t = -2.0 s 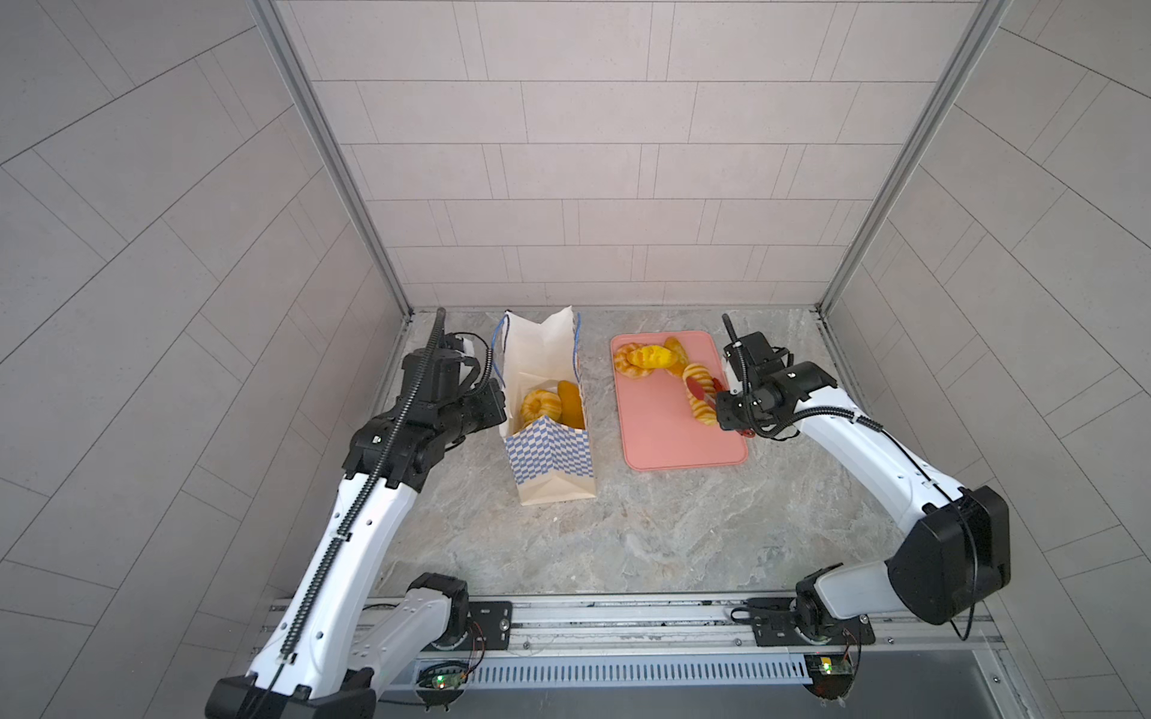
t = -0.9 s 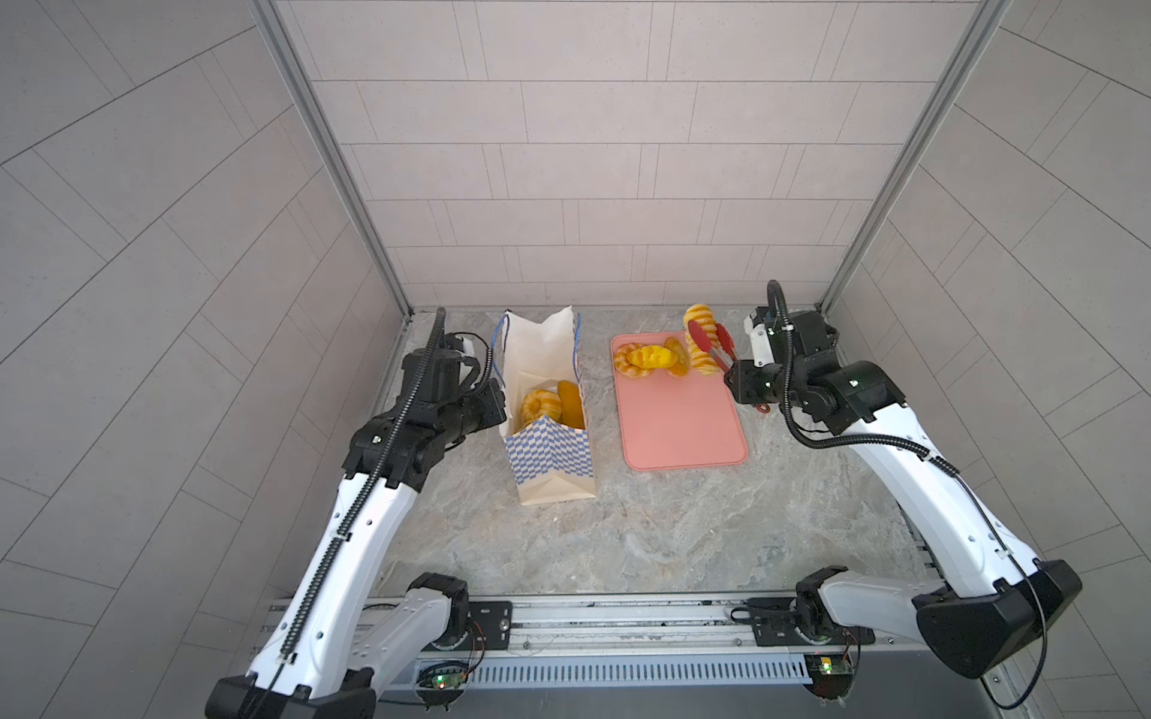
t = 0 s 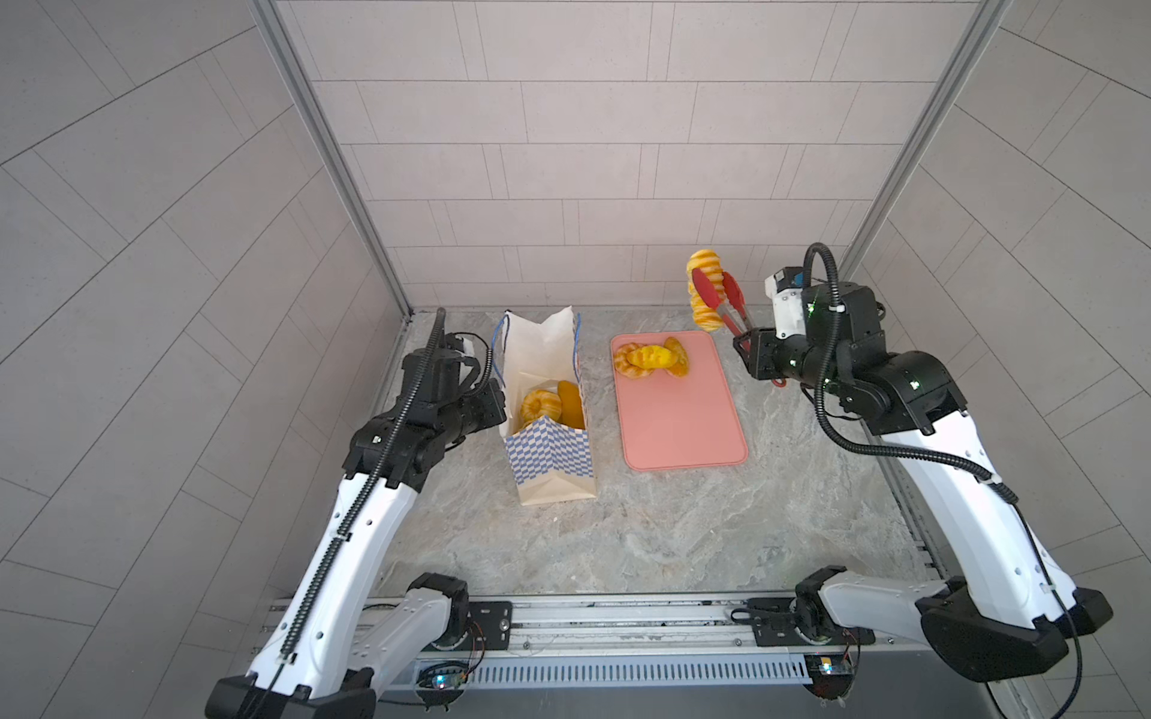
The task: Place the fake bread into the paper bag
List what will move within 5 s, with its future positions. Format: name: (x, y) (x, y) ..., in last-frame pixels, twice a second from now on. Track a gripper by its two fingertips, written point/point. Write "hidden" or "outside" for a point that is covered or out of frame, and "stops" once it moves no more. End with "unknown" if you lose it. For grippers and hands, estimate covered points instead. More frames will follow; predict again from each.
striped spiral bread: (707, 289) (685, 272) (654, 266) (612, 274) (568, 291) (535, 311) (541, 332) (547, 354) hidden hidden hidden
red tongs: (736, 324) (721, 314) (695, 310) (658, 316) (615, 332) (583, 350) (585, 365) (587, 381) (588, 384) (587, 380) (591, 363)
right gripper: (734, 342)/(750, 331) (720, 335)/(739, 324) (698, 335)/(719, 324) (665, 343)/(686, 334) (626, 359)/(648, 350) (595, 377)/(617, 366) (594, 392)/(614, 379) (592, 407)/(612, 393) (591, 409)/(612, 395) (589, 405)/(613, 392) (593, 390)/(620, 378)

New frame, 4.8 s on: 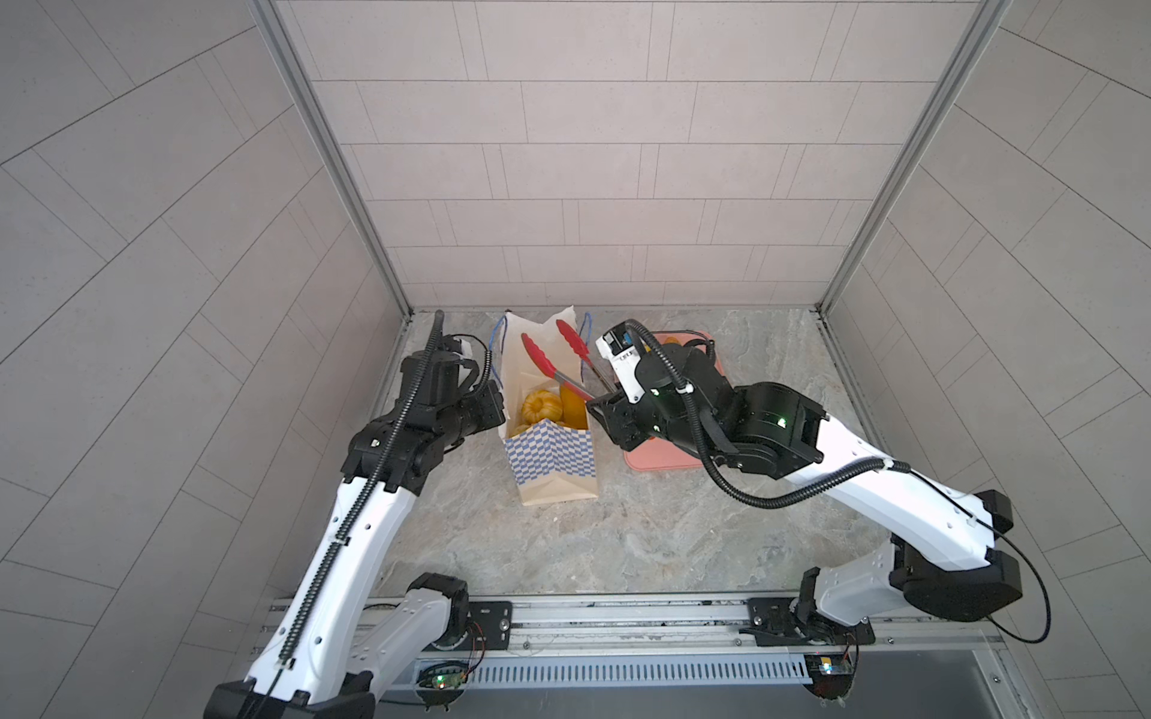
red tongs: (586, 377) (596, 346) (618, 319) (653, 320) (687, 329) (696, 341) (694, 354) (690, 362) stops
right gripper: (588, 403)/(613, 390) (598, 375)/(628, 364) (618, 348)/(650, 339) (651, 343)/(679, 334) (683, 345)/(707, 336) (692, 353)/(710, 344) (688, 362)/(705, 353) (684, 368)/(699, 359) stops

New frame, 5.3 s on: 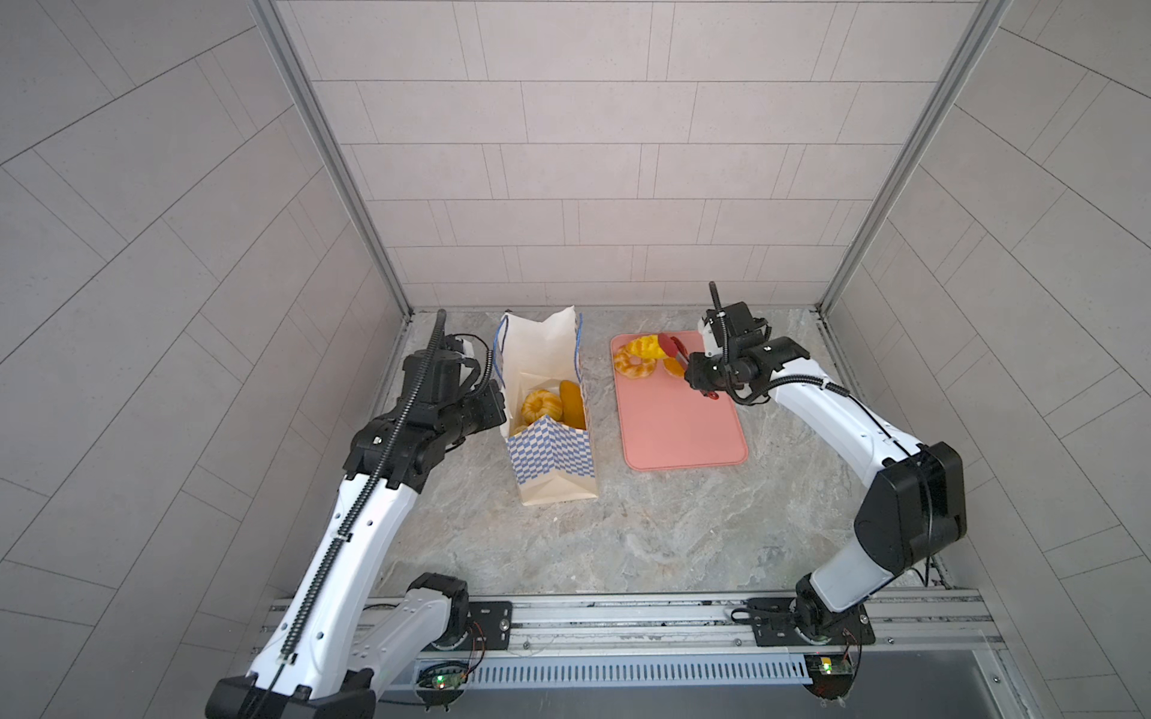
yellow croissant: (653, 349) (659, 334) (664, 309) (667, 286) (673, 248) (674, 225) (673, 209) (654, 211) (614, 231) (576, 255) (557, 275)
red tongs: (687, 365) (696, 356) (703, 336) (710, 316) (721, 288) (727, 270) (730, 258) (718, 263) (685, 281) (652, 302) (632, 316)
right gripper: (687, 368)/(696, 359) (695, 362)/(705, 354) (701, 347)/(712, 338) (707, 329)/(721, 320) (716, 306)/(730, 297) (721, 288)/(737, 280) (723, 279)/(742, 272) (714, 286)/(733, 279) (686, 303)/(705, 296) (655, 323)/(675, 314) (638, 337)/(657, 328)

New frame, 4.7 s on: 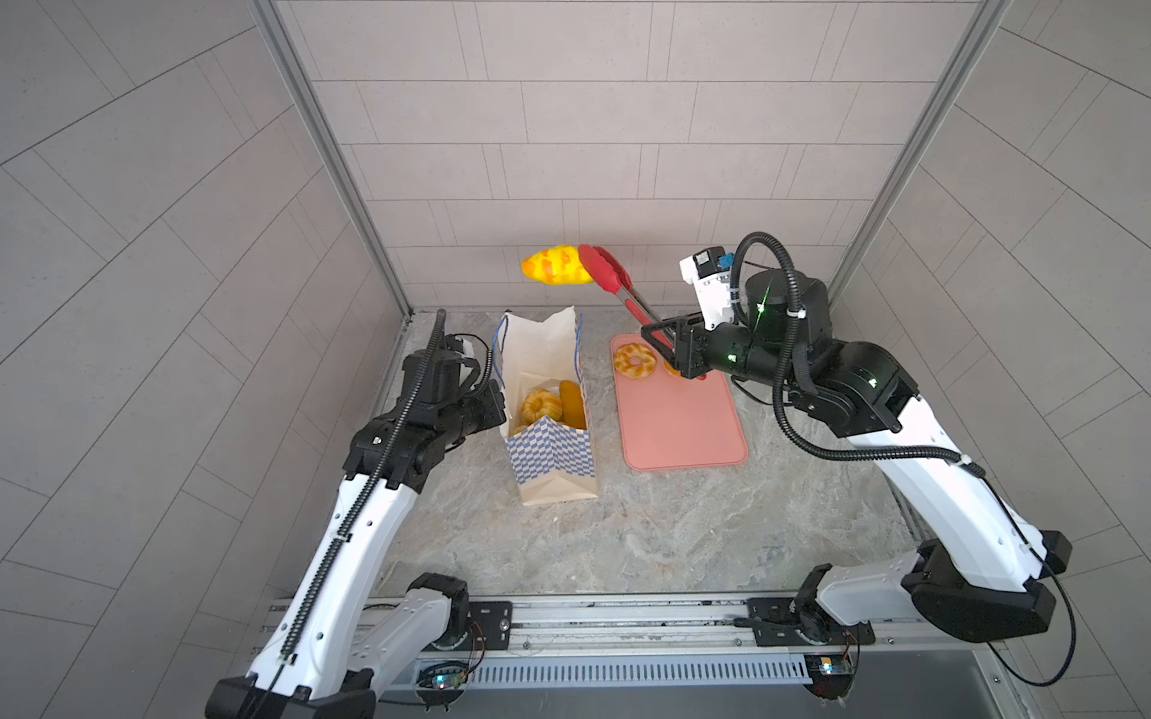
yellow croissant: (561, 266) (554, 280) (550, 306) (544, 317) (539, 325) (534, 342) (528, 365) (533, 376) (542, 385) (554, 392) (558, 395)
red tongs: (638, 311) (628, 320) (619, 340) (604, 346) (590, 353) (578, 368) (563, 388) (556, 396) (552, 402) (554, 398) (568, 376)
right gripper: (642, 331)/(662, 322) (635, 342)/(655, 333) (628, 359)/(646, 347) (613, 368)/(630, 356) (597, 374)/(614, 362) (581, 388)/(599, 375) (565, 408)/(583, 395) (555, 416)/(573, 403) (549, 421)/(570, 407) (549, 420)/(574, 404) (567, 402)/(592, 386)

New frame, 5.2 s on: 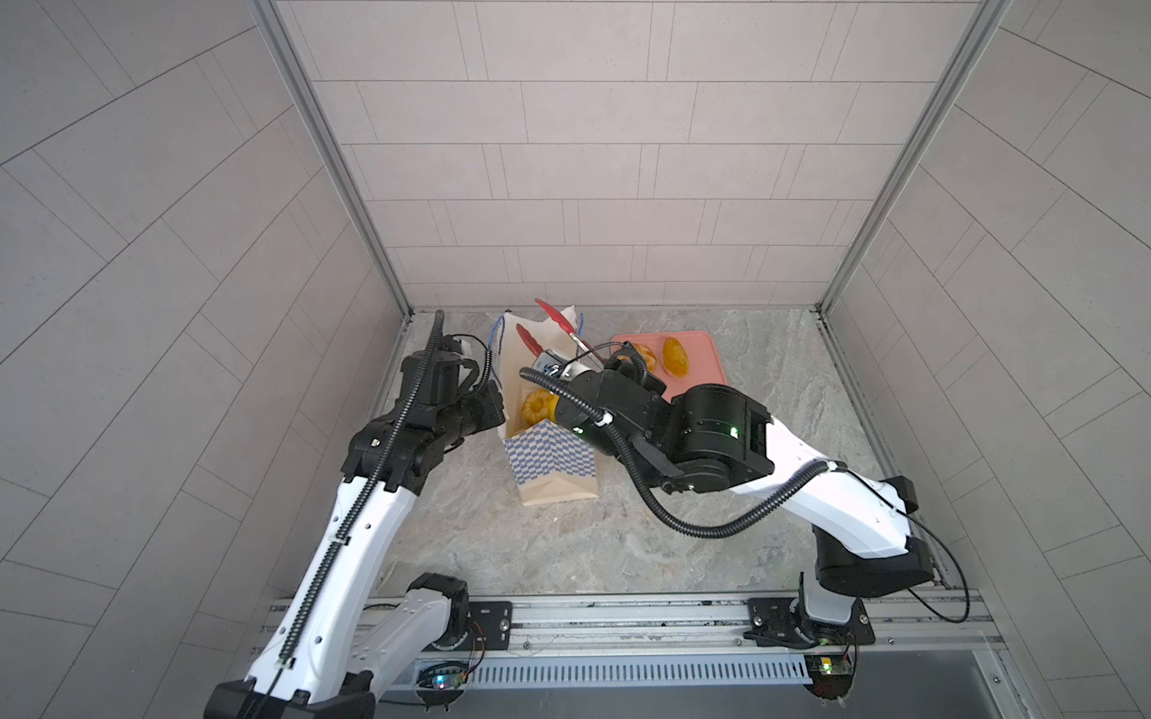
red tongs: (577, 361) (599, 336) (626, 316) (655, 332) (684, 348) (705, 363) (697, 370) (691, 374) (689, 376) (689, 376) (695, 367)
right gripper: (577, 388)/(602, 372) (602, 368)/(628, 351) (629, 351)/(655, 333) (655, 356)/(676, 342) (680, 362)/(698, 352) (697, 368)/(714, 361) (690, 373)/(705, 365) (684, 377)/(698, 368) (682, 376)/(694, 367) (682, 376)/(694, 367) (689, 370)/(701, 361)

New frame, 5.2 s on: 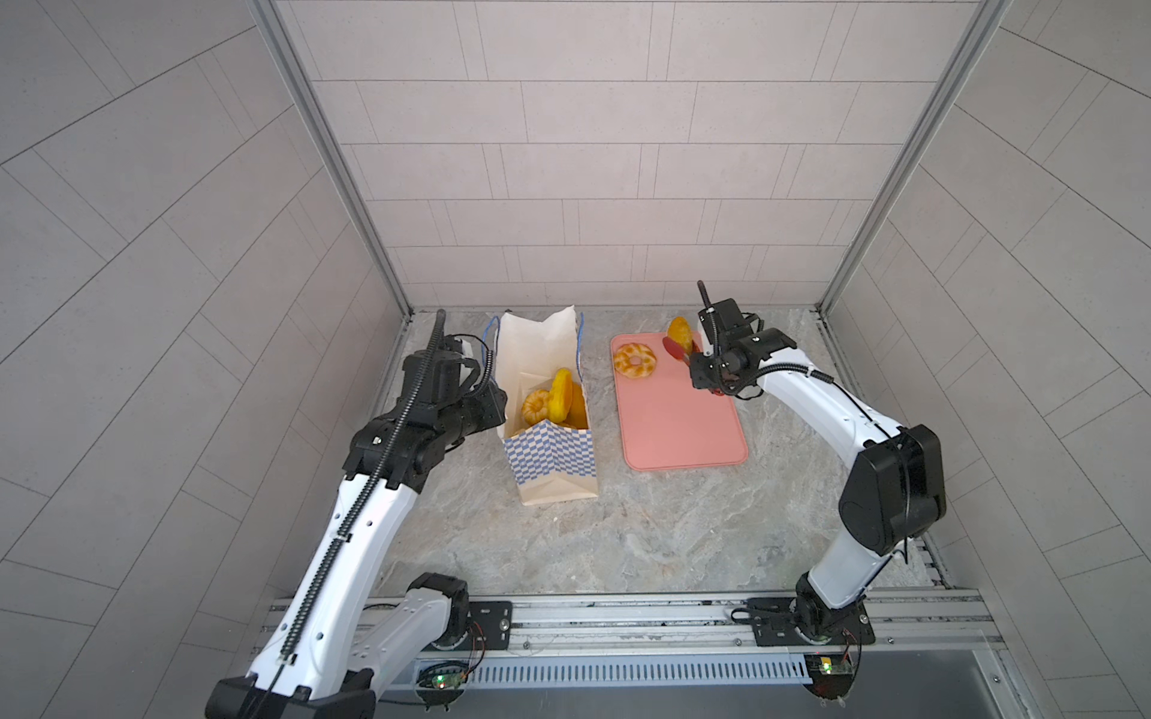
oval orange bread: (680, 336) (686, 314) (691, 293) (685, 264) (669, 246) (651, 230) (591, 256) (558, 279) (543, 303) (541, 335) (541, 358)
red tongs: (698, 363) (708, 350) (714, 336) (713, 318) (703, 310) (690, 303) (636, 323) (606, 339) (592, 358) (589, 380) (588, 395)
right gripper: (692, 367)/(705, 358) (705, 357)/(718, 348) (710, 349)/(725, 338) (710, 333)/(726, 323) (702, 327)/(721, 318) (691, 323)/(713, 314) (645, 343)/(665, 332) (619, 361)/(638, 349) (605, 380)/(624, 367) (603, 403)/(621, 389) (602, 419)/(619, 404)

